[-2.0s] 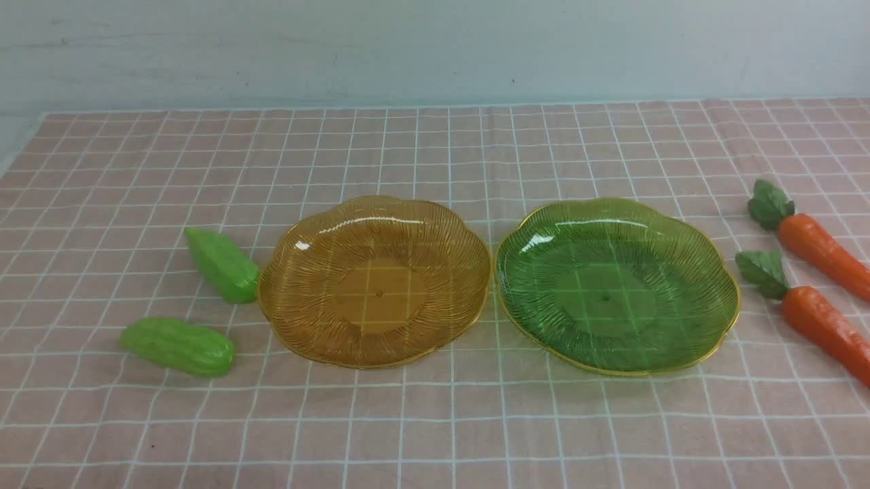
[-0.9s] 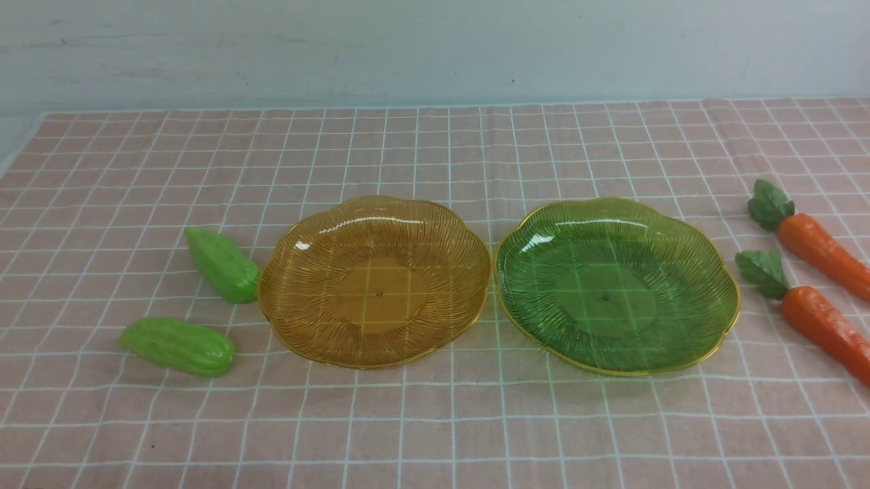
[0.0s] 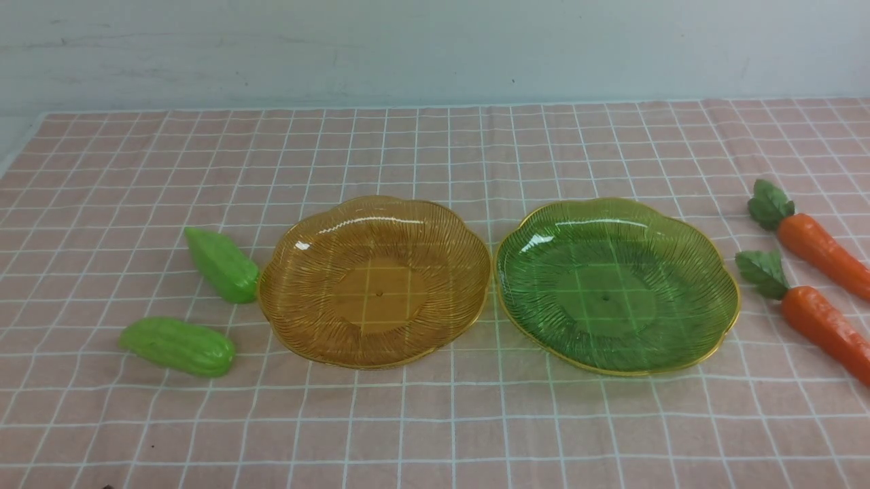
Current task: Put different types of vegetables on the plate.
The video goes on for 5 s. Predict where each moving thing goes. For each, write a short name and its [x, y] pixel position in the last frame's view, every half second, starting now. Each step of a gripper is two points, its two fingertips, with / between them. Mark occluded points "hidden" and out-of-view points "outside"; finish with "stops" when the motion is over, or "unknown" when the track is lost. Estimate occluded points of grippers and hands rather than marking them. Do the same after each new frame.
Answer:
orange carrot with leaves: [816, 319] [816, 319] [816, 319] [816, 319] [816, 319] [832, 281] [662, 258] [616, 281] [616, 281] [615, 282] [613, 289]
orange carrot with leaves: [813, 243] [813, 243] [813, 243] [813, 243] [813, 243] [813, 243] [813, 243] [813, 242] [817, 238] [688, 198] [642, 258]
robot's left gripper: outside [62, 441]/[62, 441] [230, 438]/[230, 438] [233, 425]/[243, 422] [232, 427]/[244, 423] [232, 427]/[244, 423] [230, 420]/[242, 416] [230, 418]/[242, 414] [210, 407]/[223, 402] [111, 378]/[164, 348] [117, 359]/[157, 315]
robot's right gripper: outside outside outside [829, 335]/outside [805, 332]/[862, 315] [806, 281]/[839, 275] [637, 264]/[689, 251] [792, 265]/[851, 252] [796, 247]/[823, 243] [641, 225]/[669, 222] [621, 186]/[687, 190]

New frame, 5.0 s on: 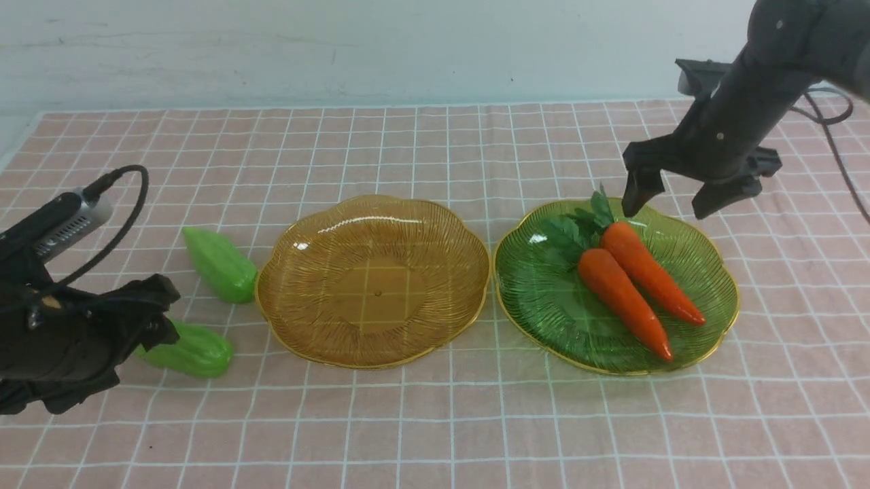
green bitter gourd: [179, 346] [182, 334] [169, 310] [301, 283] [341, 273] stops
green bitter gourd: [223, 265] [223, 265] [223, 265] [223, 265] [223, 265] [223, 269] [288, 230] [400, 250] [398, 266] stops
robot's left gripper: [120, 358]/[159, 314] [149, 347]/[176, 307] [170, 258]/[197, 239] [309, 243]/[347, 227] [162, 241]/[214, 207] [201, 249]/[223, 234] [325, 198]/[351, 189] [392, 219]/[435, 209] [401, 196]/[415, 194] [406, 200]/[406, 200] [387, 174]/[387, 174]
robot's right gripper: [621, 185]/[687, 189] [627, 187]/[690, 189] [629, 184]/[675, 188] [685, 151]/[686, 151] [697, 155]/[698, 155] [701, 155]/[702, 155] [711, 161]/[712, 161] [828, 246]/[828, 246] outside outside outside

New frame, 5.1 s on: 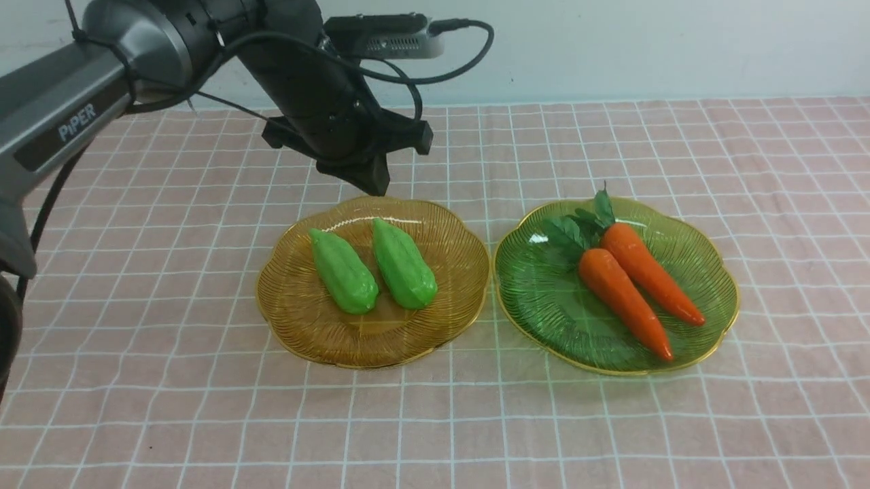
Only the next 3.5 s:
robot's left gripper: [380, 166]/[380, 166] [278, 47]/[278, 47] [116, 147]/[116, 147] [60, 387]/[60, 387] outside [45, 483]/[46, 483] outside outside

